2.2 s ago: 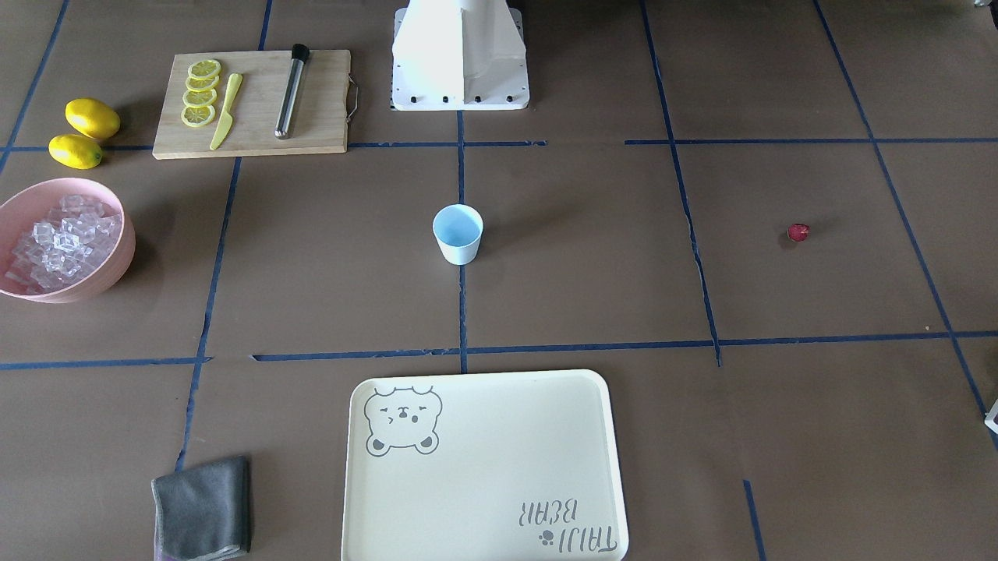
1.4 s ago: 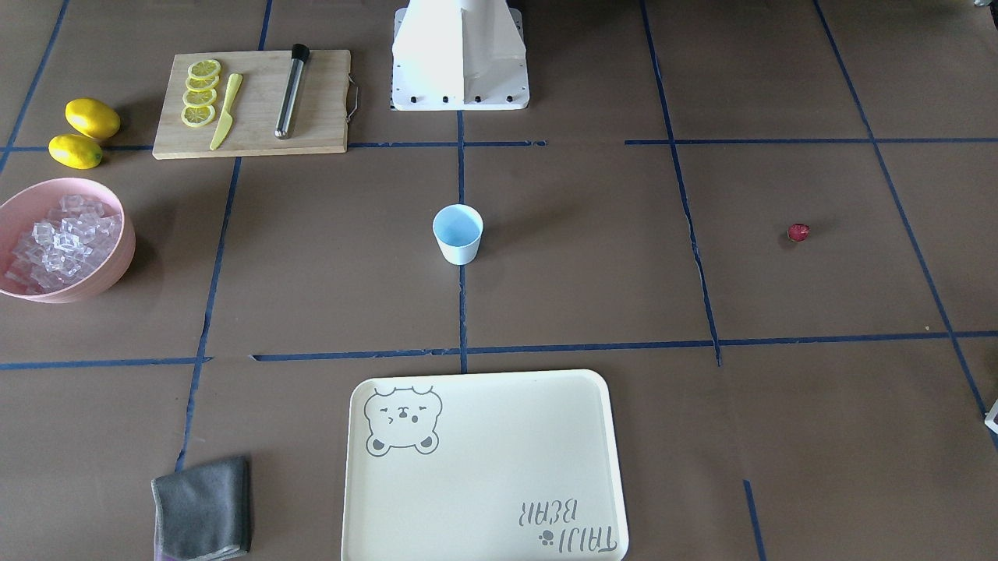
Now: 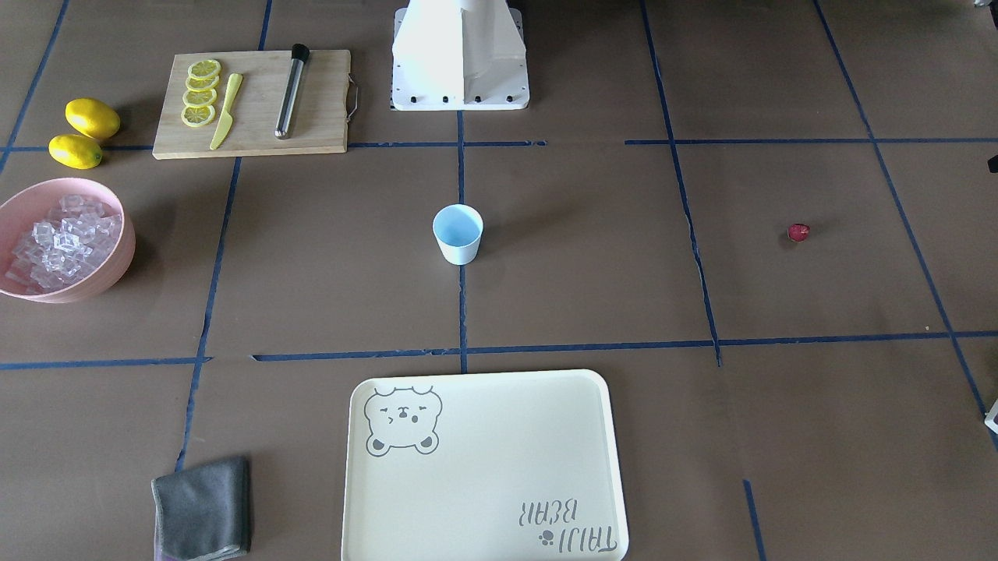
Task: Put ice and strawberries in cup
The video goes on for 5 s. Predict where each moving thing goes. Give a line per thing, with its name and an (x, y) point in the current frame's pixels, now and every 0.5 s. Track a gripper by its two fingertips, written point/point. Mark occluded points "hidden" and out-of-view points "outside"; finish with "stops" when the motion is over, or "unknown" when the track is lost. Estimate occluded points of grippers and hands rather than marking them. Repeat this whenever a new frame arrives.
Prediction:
clear ice cube: (42, 231) (42, 231) (42, 231) (42, 231) (42, 231) (42, 231) (40, 228) (38, 225) (84, 219) (184, 209) (285, 200)
robot's right gripper: outside (2, 196)/outside (70, 205)/(7, 224) (73, 209)/(14, 227) (74, 213)/(19, 229) (75, 218)/(25, 232) (71, 224)/(35, 235) (59, 226)/(44, 231) (37, 204)/(22, 208) (70, 195)/(54, 200) (282, 195)/(269, 200)

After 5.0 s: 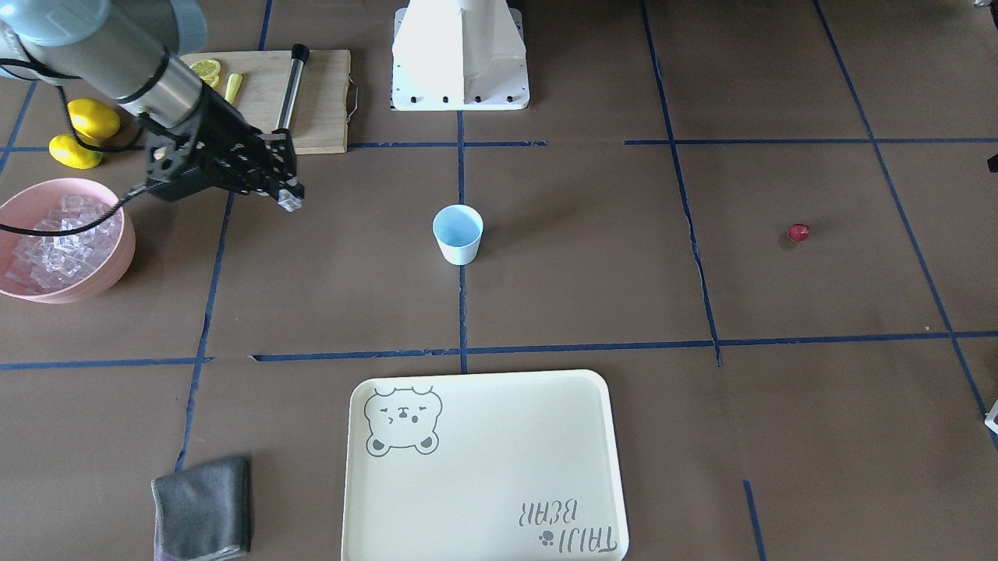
clear ice cube: (290, 199) (390, 217) (457, 229) hidden hidden hidden hidden hidden hidden hidden hidden
robot's right gripper: (294, 196)/(282, 200) (459, 227)/(446, 230) (481, 228)/(469, 230) (473, 227)/(461, 229) (476, 225)/(457, 228) (468, 203)/(435, 211) (340, 197)/(293, 202) (178, 200)/(124, 208) (112, 209)/(57, 214) (99, 224)/(47, 230) (95, 228)/(51, 233)

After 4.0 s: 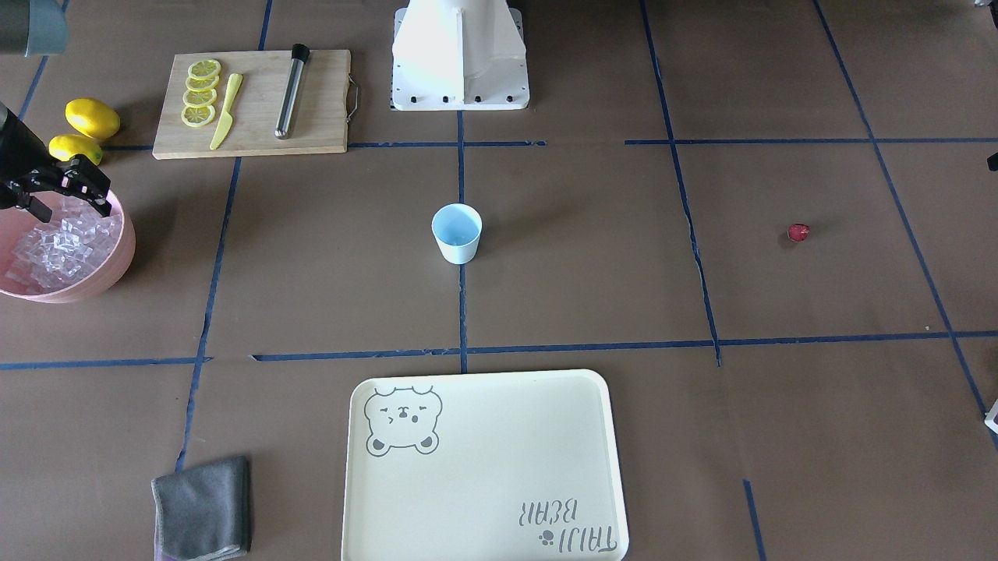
clear ice cube: (65, 240) (65, 240) (65, 240) (65, 240) (62, 235) (59, 230) (55, 225) (113, 212) (221, 208) (344, 207) (440, 209)
robot's right gripper: (109, 211)/(54, 217) (99, 225)/(47, 230) (94, 229)/(51, 233) (90, 233)/(50, 237) (86, 234)/(52, 237) (76, 236)/(61, 237) (69, 222)/(54, 224) (105, 202)/(92, 205) (285, 187)/(274, 189) (417, 185)/(404, 185) (457, 204)/(445, 203)

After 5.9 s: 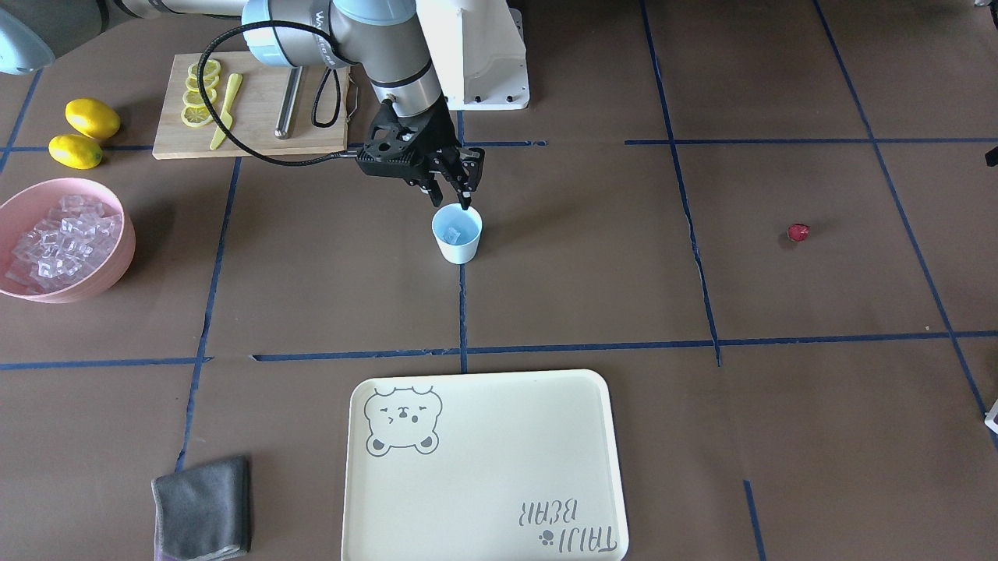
clear ice cube: (53, 263) (53, 263) (53, 263) (53, 263) (53, 263) (53, 263) (53, 263) (53, 263) (52, 266) (52, 268) (92, 257)
robot's right gripper: (467, 207)/(441, 205) (464, 209)/(421, 204) (363, 212)/(311, 204) (227, 232)/(169, 224) (107, 233)/(41, 226) (78, 256)/(15, 247) (78, 261)/(25, 253) (77, 265)/(27, 257) (74, 266)/(35, 260) (66, 266)/(46, 264) (64, 264)/(50, 262)

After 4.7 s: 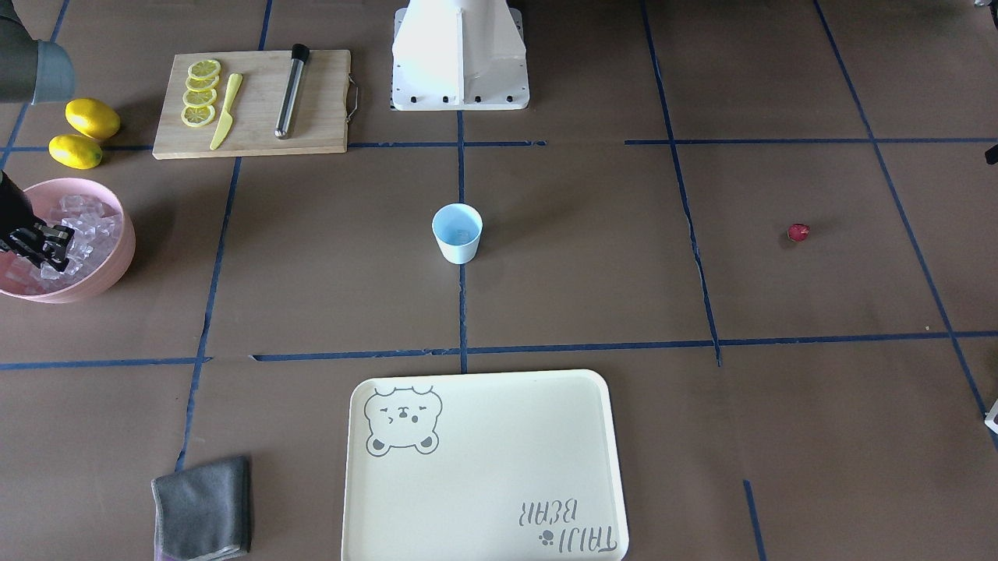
clear ice cube: (51, 270) (132, 246) (213, 222) (308, 202) (440, 199) (447, 214) (454, 229) (458, 240) stops
robot's left gripper: outside/(982, 159) outside/(982, 159) outside/(982, 159) outside/(982, 159) outside/(982, 159) outside/(982, 159) outside/(982, 159) outside/(981, 159) outside/(948, 179) (917, 208)/(866, 206) (840, 222)/(790, 222)
robot's right gripper: (63, 266)/(49, 264) (64, 252)/(49, 250) (137, 225)/(122, 224) (322, 194)/(309, 195) (451, 196)/(439, 196) (469, 206)/(457, 206) (469, 210)/(454, 209) (460, 209)/(427, 207) (316, 209)/(265, 206) (173, 199)/(115, 202) (141, 195)/(81, 201)

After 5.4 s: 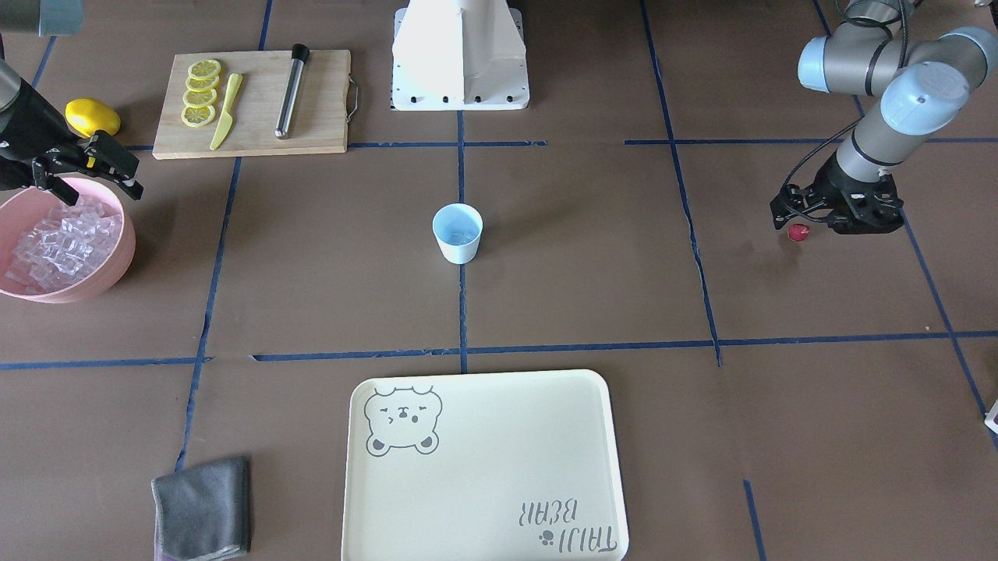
red strawberry: (798, 232) (798, 232) (798, 232) (798, 232) (799, 232) (800, 233) (781, 230) (730, 221) (680, 211) (586, 213) (488, 216)
robot's left gripper: (819, 224)/(772, 225) (817, 226)/(774, 227) (821, 233)/(779, 234) (821, 235)/(782, 237) (820, 234)/(782, 237) (817, 235)/(783, 237) (805, 235)/(788, 236) (758, 215)/(742, 215) (626, 203)/(609, 204) (490, 200)/(472, 200) (463, 213)/(444, 214)
robot's right gripper: (140, 196)/(80, 201) (140, 195)/(80, 201) (139, 195)/(79, 200) (139, 195)/(79, 200) (138, 195)/(78, 200) (138, 194)/(78, 200) (139, 193)/(78, 199) (136, 192)/(75, 198) (121, 192)/(60, 197) (112, 192)/(51, 196) (112, 191)/(50, 196)

